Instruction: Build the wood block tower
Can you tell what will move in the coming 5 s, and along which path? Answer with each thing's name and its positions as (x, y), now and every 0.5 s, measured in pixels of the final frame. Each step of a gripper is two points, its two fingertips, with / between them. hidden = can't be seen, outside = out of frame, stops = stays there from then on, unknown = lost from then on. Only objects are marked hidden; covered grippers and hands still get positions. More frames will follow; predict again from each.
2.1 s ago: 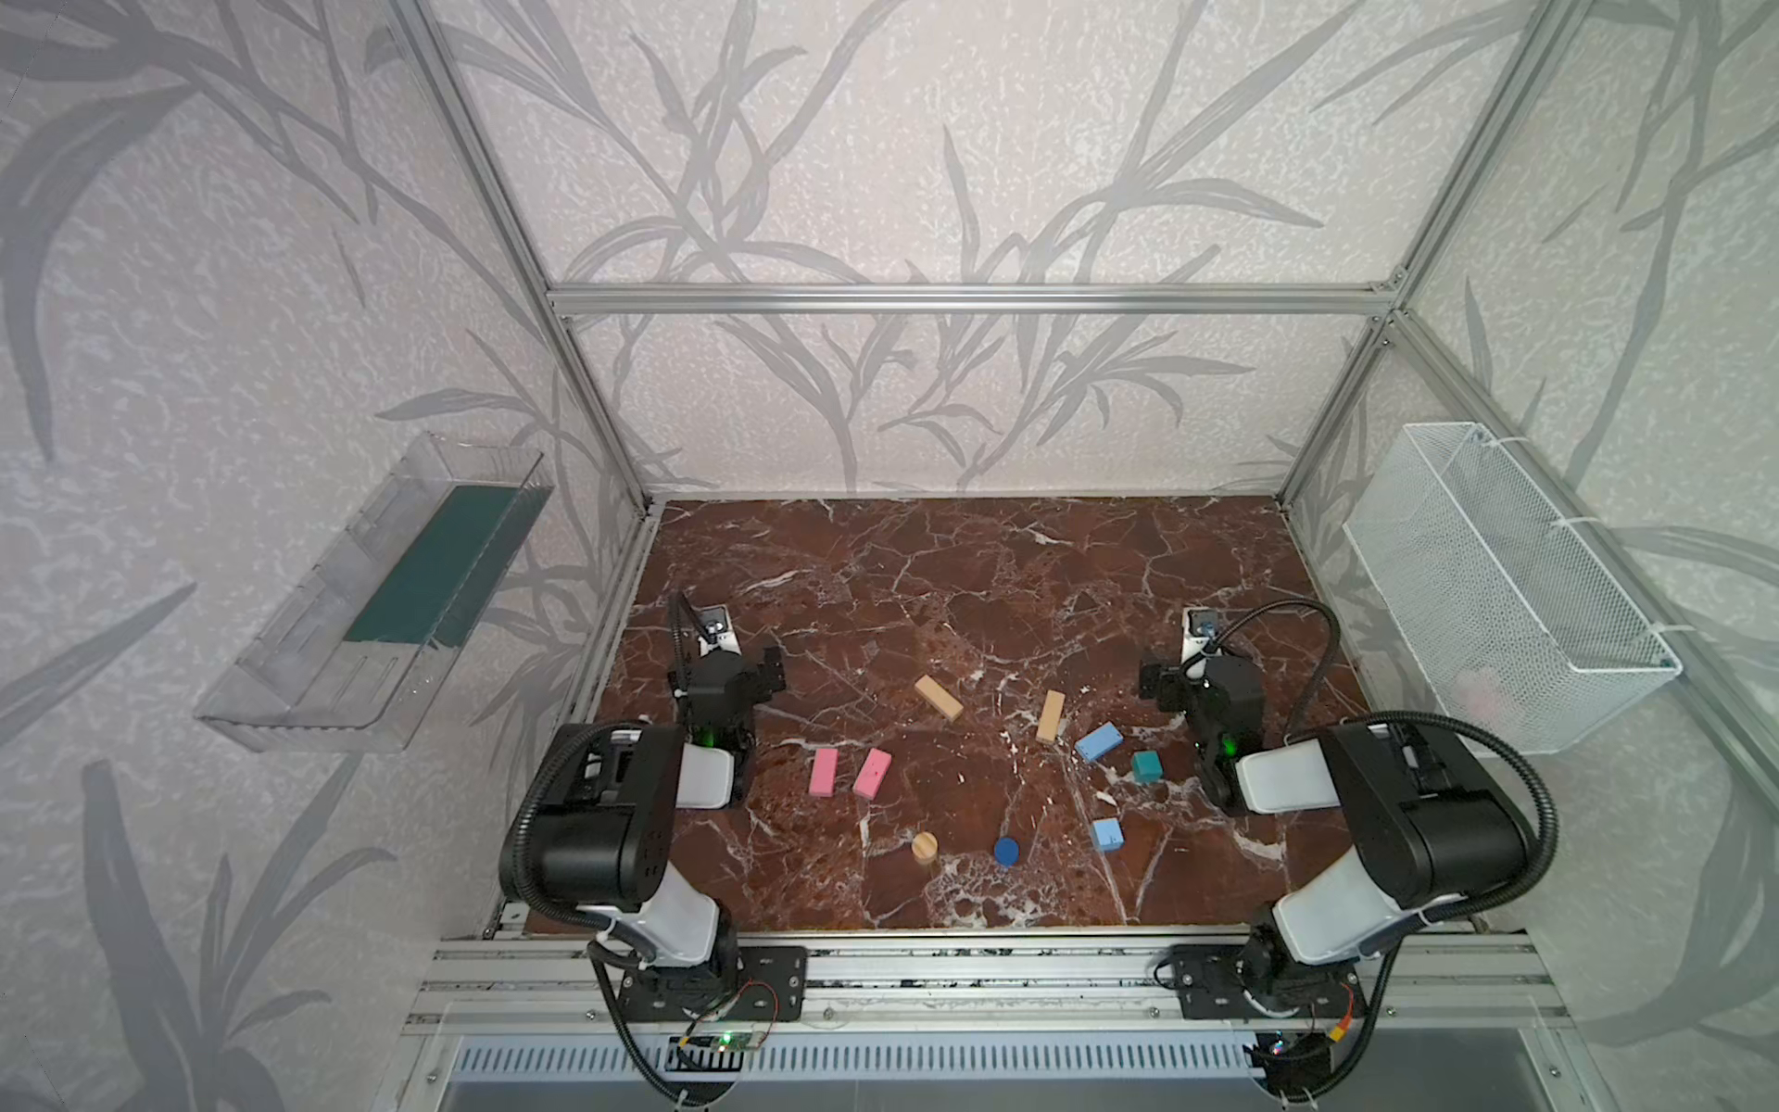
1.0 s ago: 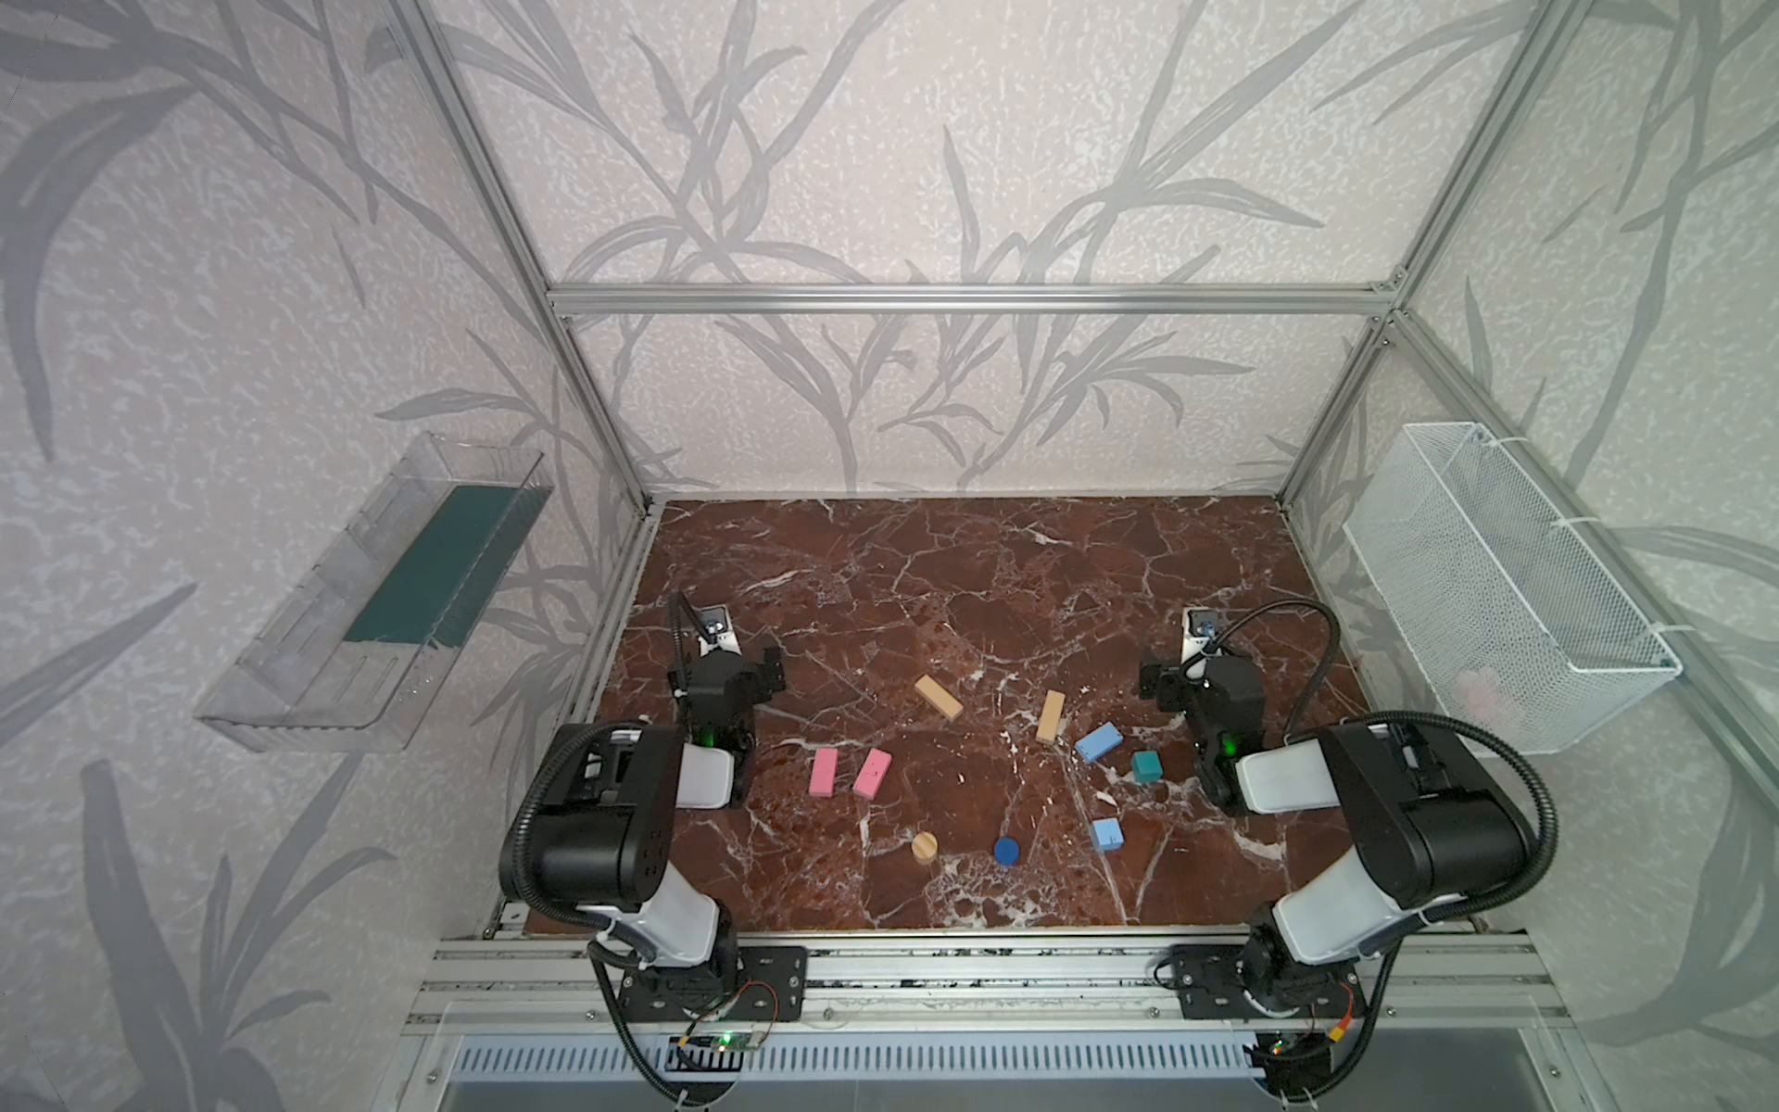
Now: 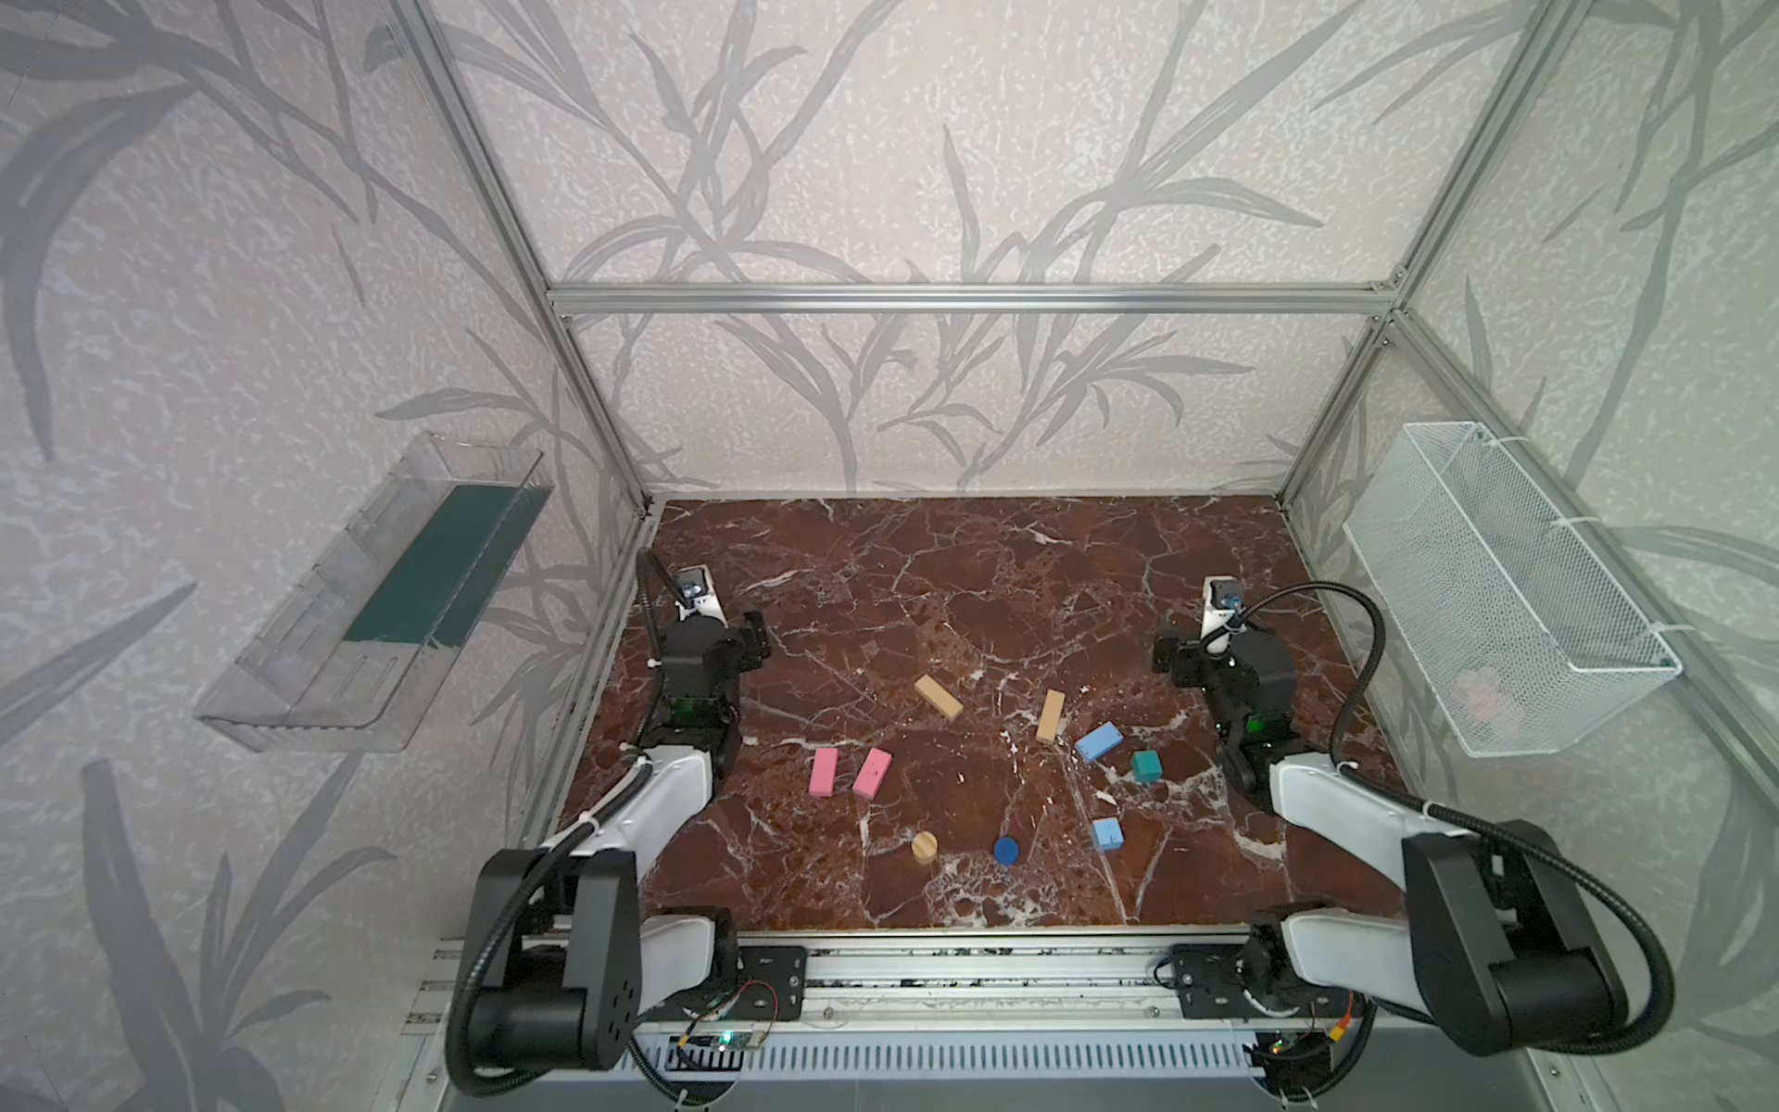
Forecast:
robot's left gripper: (690, 614)/(748, 602) (734, 591)/(784, 585) (776, 618)/(821, 615) (770, 614)/(816, 611) (765, 616)/(811, 612) (761, 617)/(808, 614) (760, 617)/(807, 613) stops
robot's right gripper: (1162, 619)/(1233, 616) (1087, 629)/(1149, 615) (985, 686)/(1021, 673) (940, 725)/(941, 724) (928, 732)/(930, 731) (947, 718)/(948, 717) (956, 705)/(958, 705) (937, 692)/(965, 682) (913, 696)/(971, 675) stops

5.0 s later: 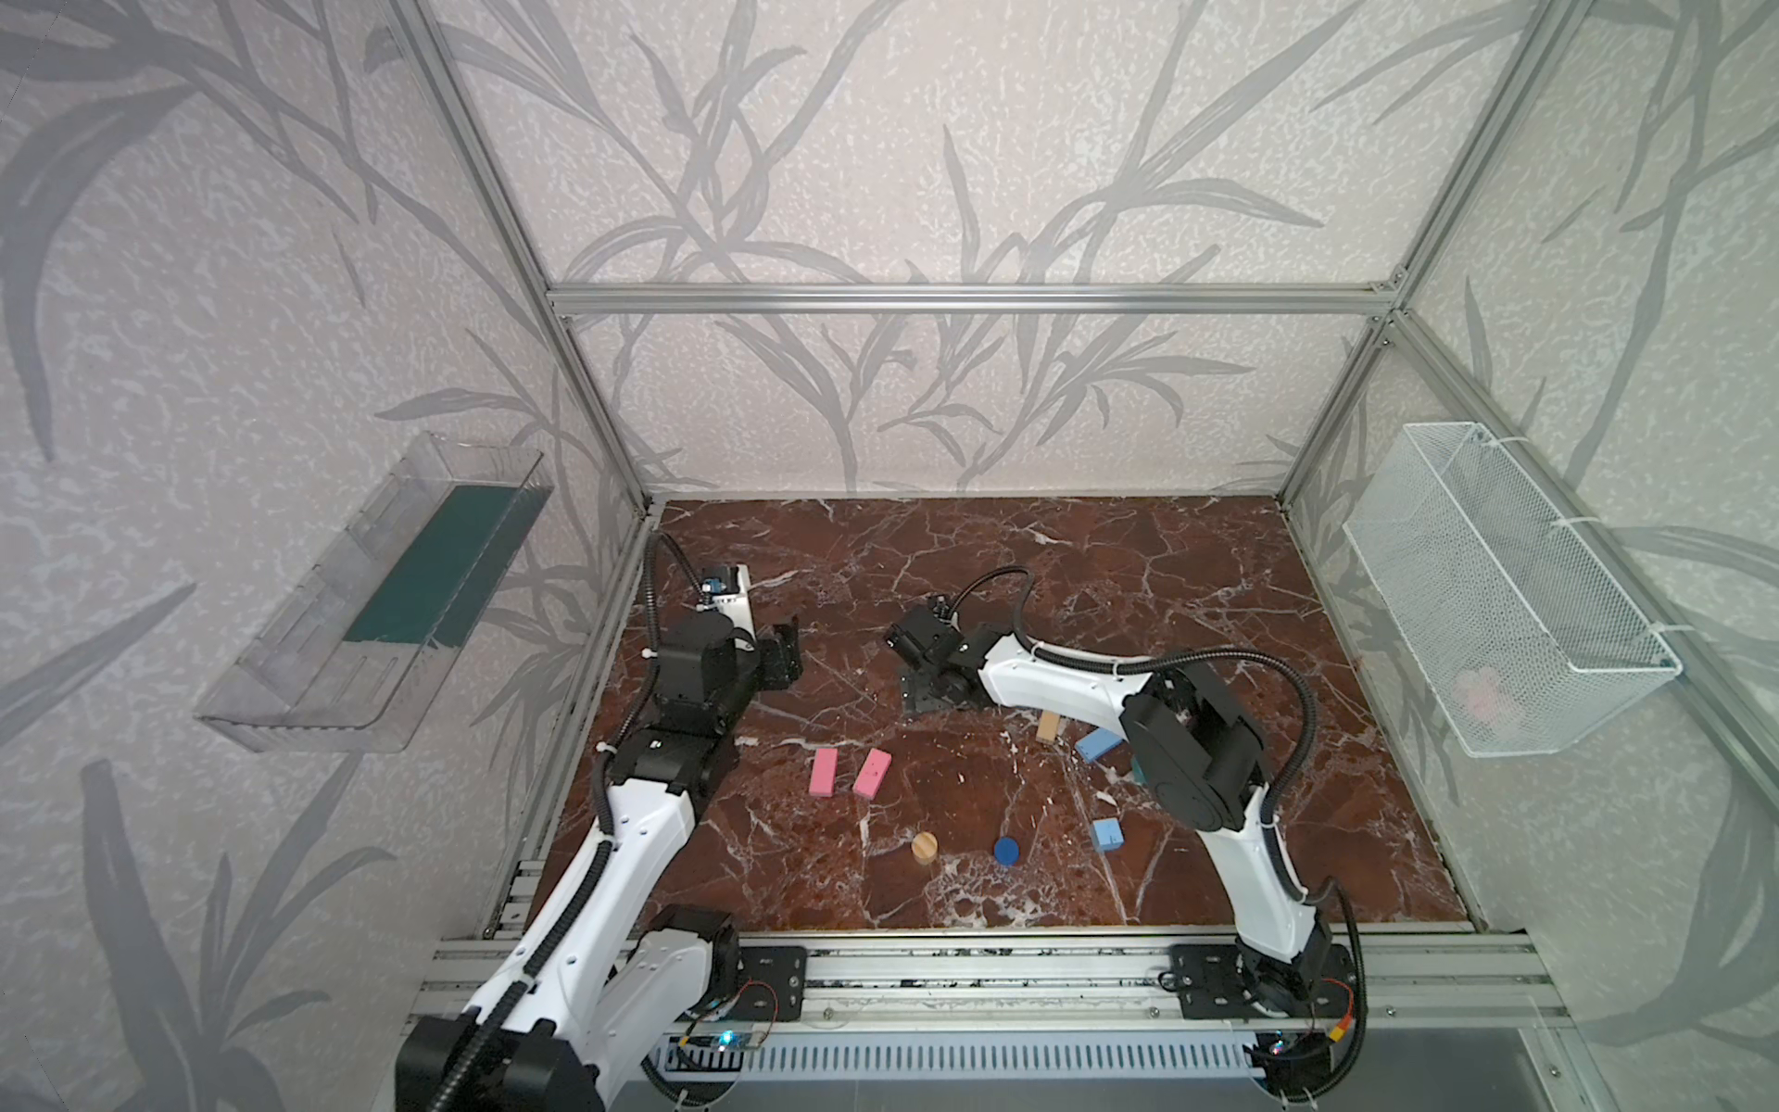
robot's right gripper: (915, 687)/(975, 679) (914, 688)/(968, 682) (917, 686)/(966, 681) (941, 667)/(990, 666) (948, 662)/(1003, 656) stops

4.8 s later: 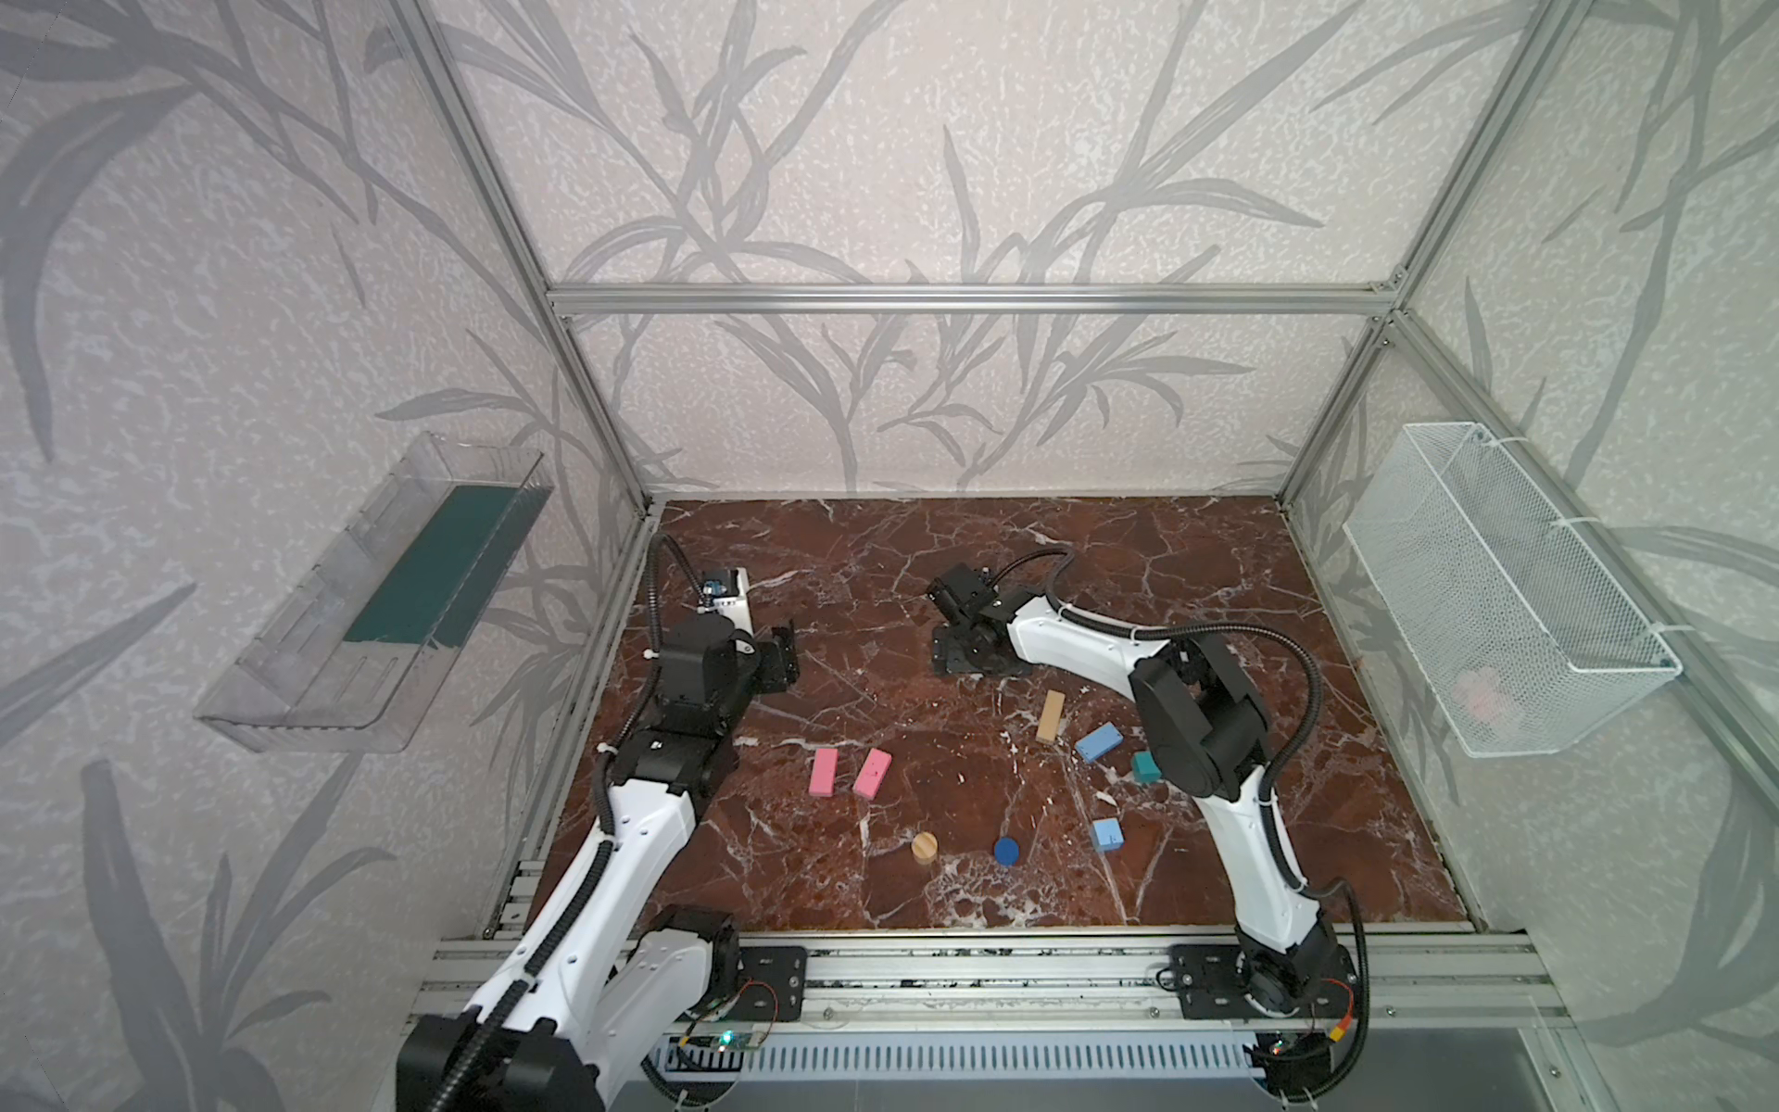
robot's right gripper: (945, 660)/(1006, 663) (952, 670)/(1014, 672) (980, 663)/(1040, 663) (1057, 710)/(1066, 710) (1063, 721)/(1065, 721) (1055, 732)/(1057, 732) (1027, 724)/(1028, 724) (1027, 727)/(1034, 728) (1000, 705)/(1065, 693) stops

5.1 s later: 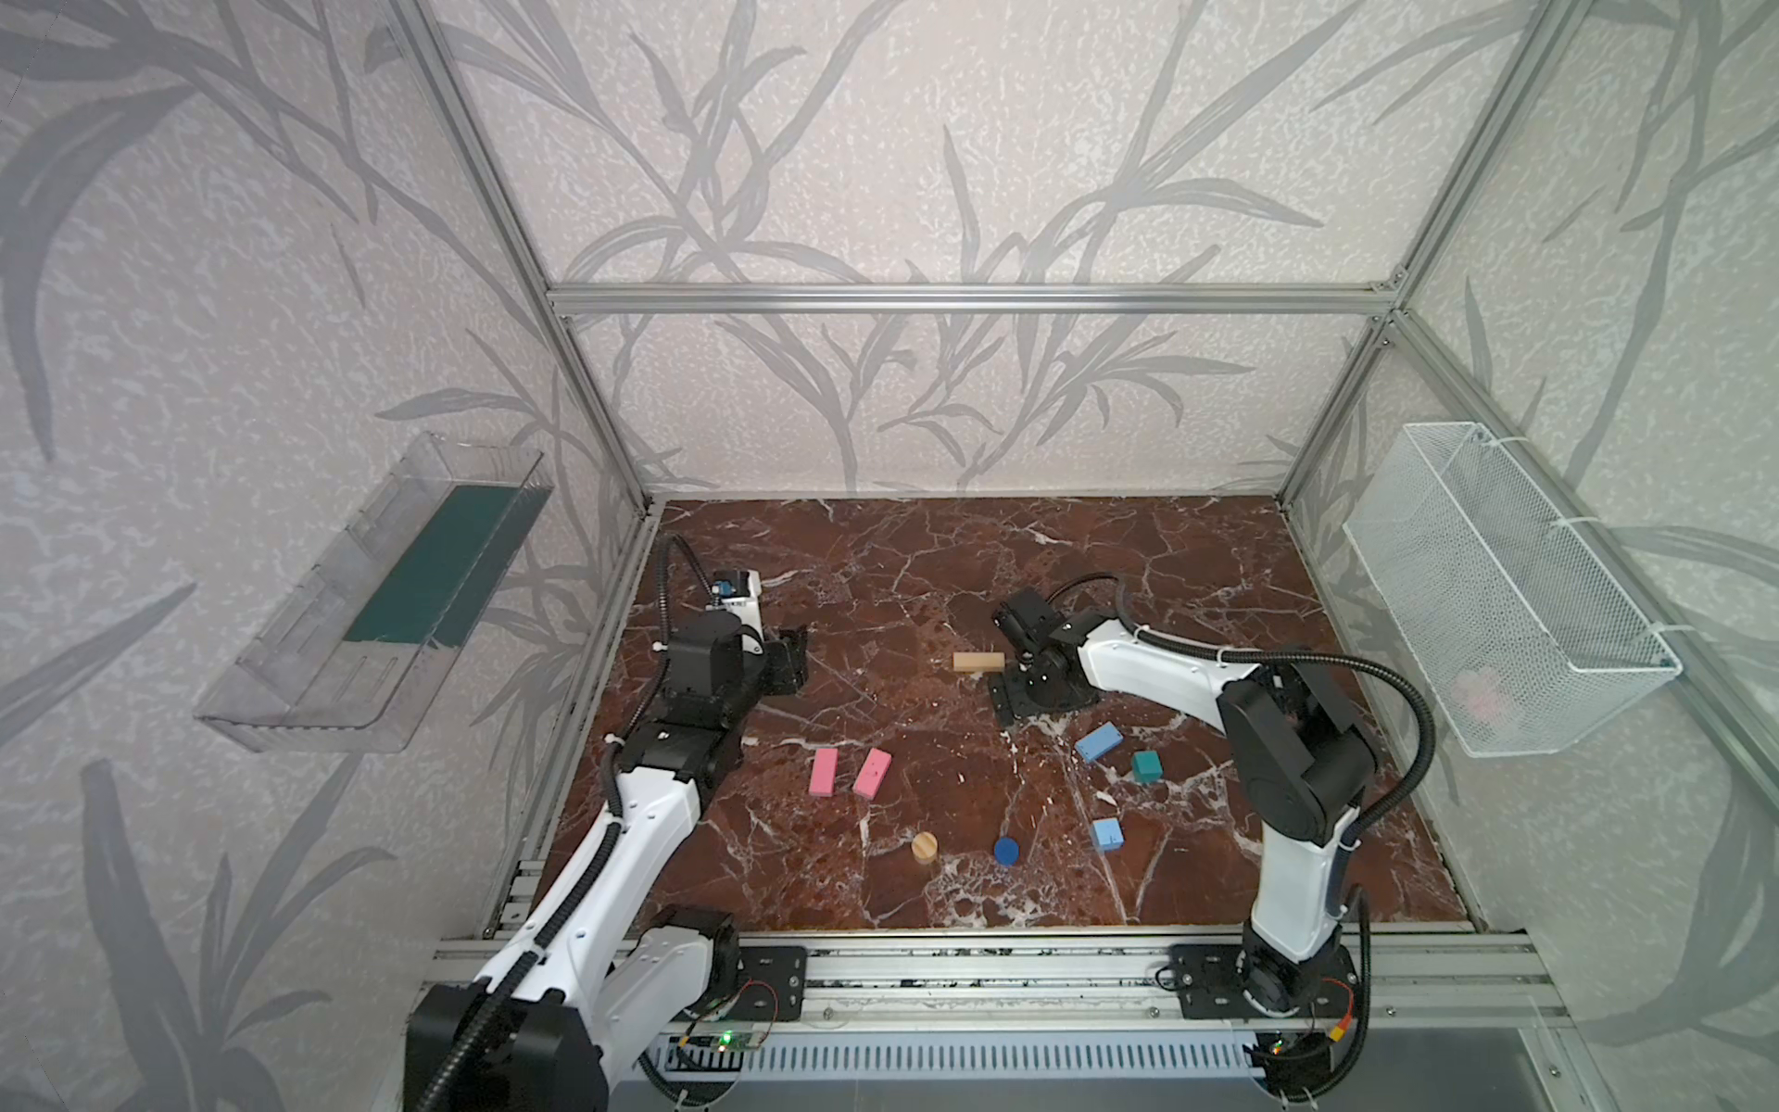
robot's right gripper: (1003, 711)/(1063, 697) (1009, 712)/(1056, 702) (978, 708)/(1026, 702) (963, 699)/(1012, 697) (957, 688)/(1006, 687) stops

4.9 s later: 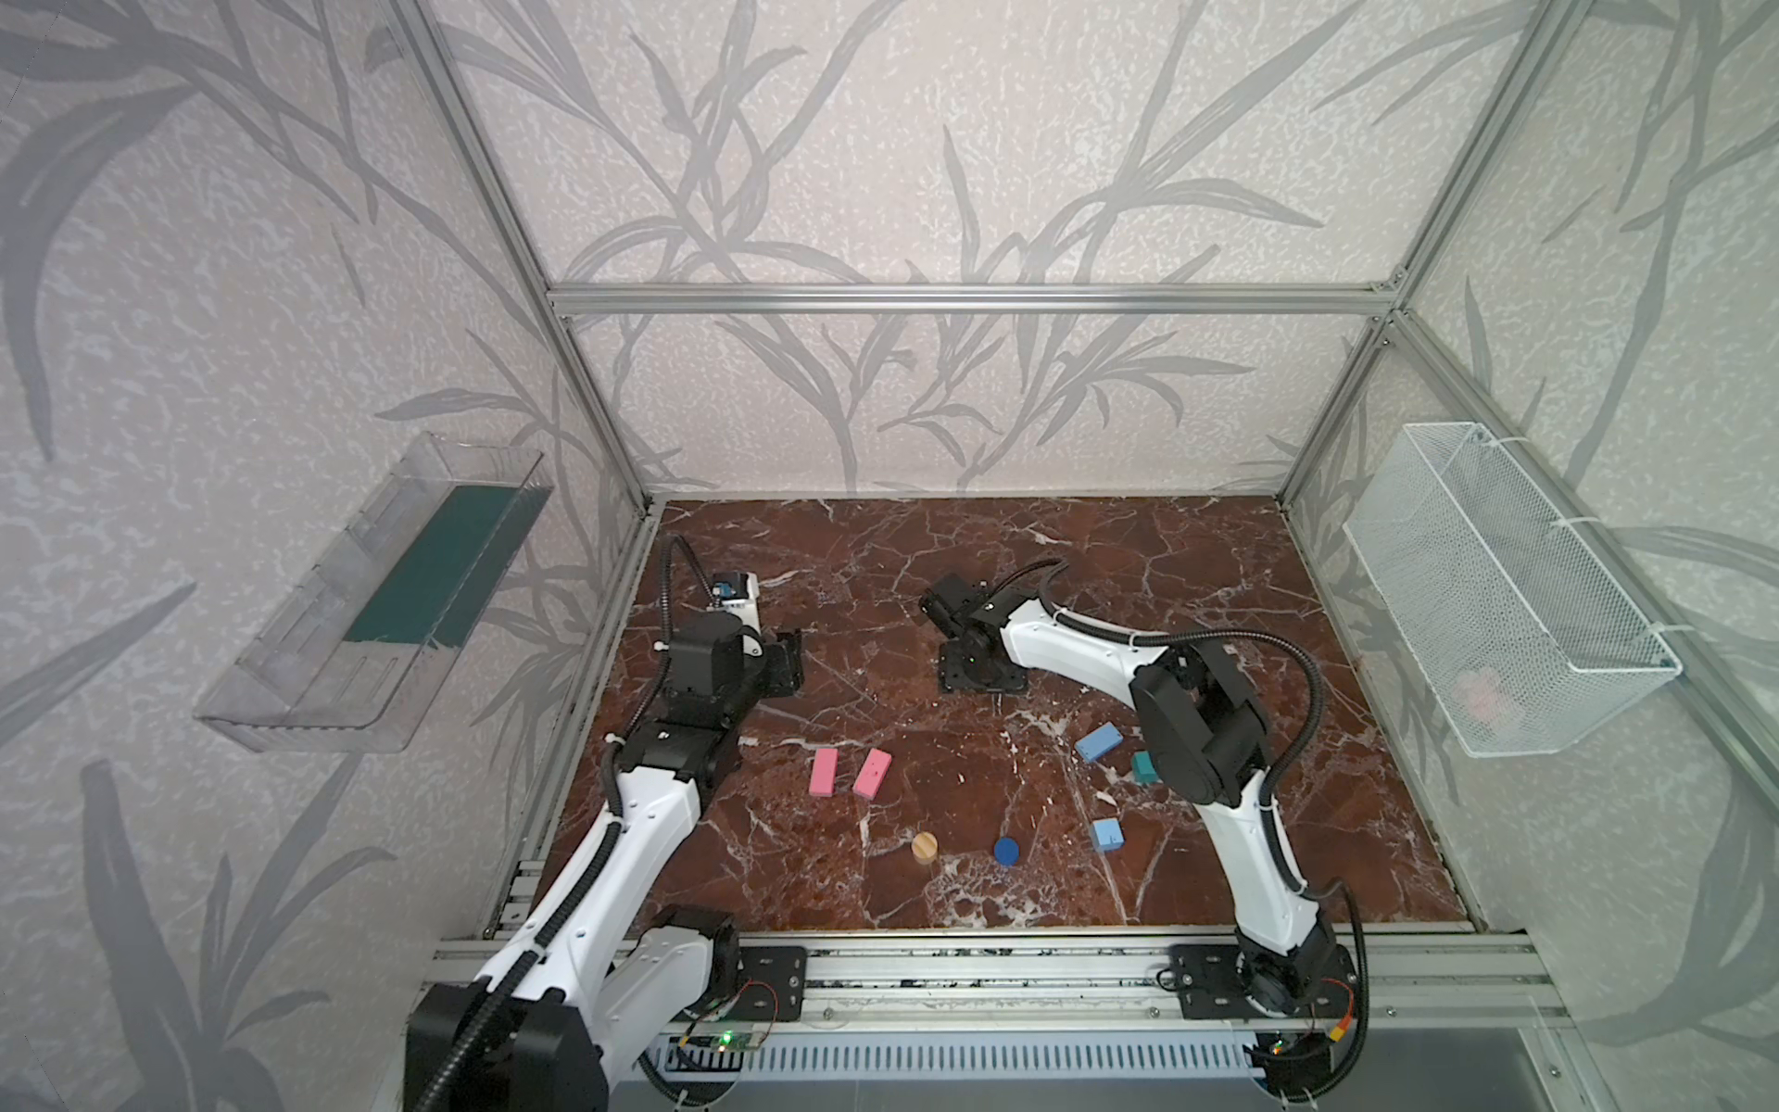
robot's left gripper: (758, 634)/(801, 632) (758, 634)/(801, 632) (758, 634)/(801, 632) (758, 634)/(801, 631) (757, 633)/(801, 631) (757, 633)/(801, 631) (757, 633)/(801, 631) (758, 633)/(801, 631) (766, 633)/(808, 630) (777, 635)/(815, 631) (818, 686)/(851, 684)
robot's right gripper: (954, 680)/(1004, 681) (953, 680)/(1005, 681) (954, 679)/(1004, 681) (947, 678)/(1010, 680) (947, 677)/(1010, 680) (949, 678)/(1012, 680) (947, 666)/(1011, 668) (963, 640)/(1032, 643) (1011, 655)/(1081, 658) (1030, 659)/(1093, 663) (1029, 664)/(1088, 669)

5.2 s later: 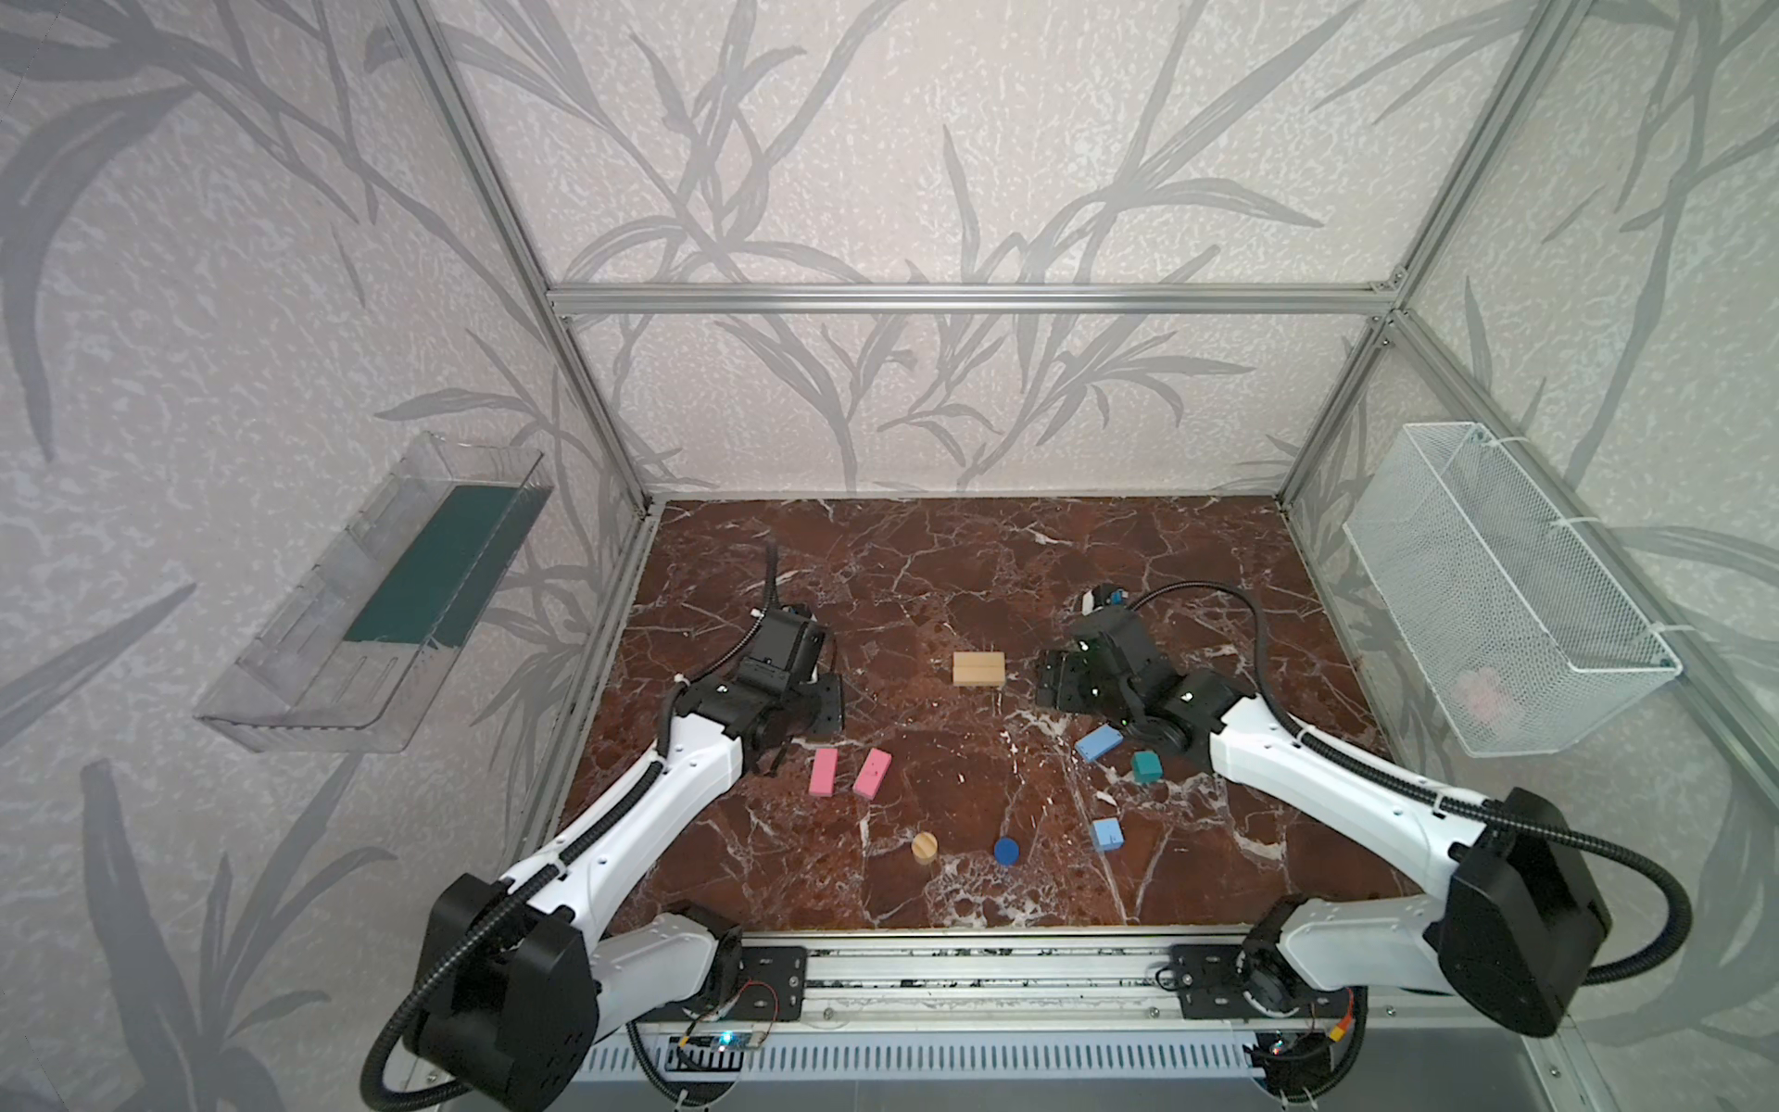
pink rectangular block: (823, 770) (823, 770) (823, 770) hidden hidden hidden (889, 687) (938, 677) (963, 671) stops
robot's left gripper: (810, 702)/(845, 699) (804, 732)/(842, 728) (809, 757)/(848, 753) (812, 769)/(848, 765) (817, 774)/(837, 772) (824, 765)/(838, 763) (877, 691)/(890, 690) (956, 665)/(969, 665) (975, 657)/(988, 657) stops
robot's right gripper: (1036, 668)/(1093, 674) (1034, 669)/(1091, 676) (1034, 668)/(1090, 675) (1034, 669)/(1090, 677) (1034, 669)/(1090, 677) (1034, 670)/(1089, 677) (1058, 671)/(1113, 681) (1092, 676)/(1145, 689) stops

